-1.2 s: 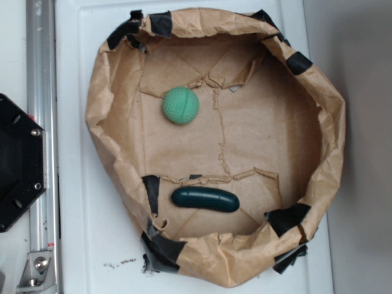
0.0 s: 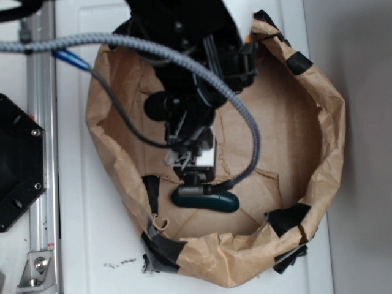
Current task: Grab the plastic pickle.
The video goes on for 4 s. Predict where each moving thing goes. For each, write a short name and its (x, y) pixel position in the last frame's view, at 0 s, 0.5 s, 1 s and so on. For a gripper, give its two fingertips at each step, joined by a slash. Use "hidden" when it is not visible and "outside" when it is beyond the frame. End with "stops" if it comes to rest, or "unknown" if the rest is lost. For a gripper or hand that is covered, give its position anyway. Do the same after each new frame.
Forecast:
dark green plastic pickle: (205, 199) (205, 199) (205, 199) (205, 199) (205, 199) (210, 192) (227, 169) (253, 120) (246, 81)
black robot gripper: (196, 70)/(194, 123) (194, 74)/(191, 123) (197, 91)/(193, 136) (209, 129)/(202, 171) (209, 162)/(199, 200) (213, 175)/(205, 204) (230, 158)/(223, 180) (257, 108)/(251, 132) (246, 67)/(247, 93)

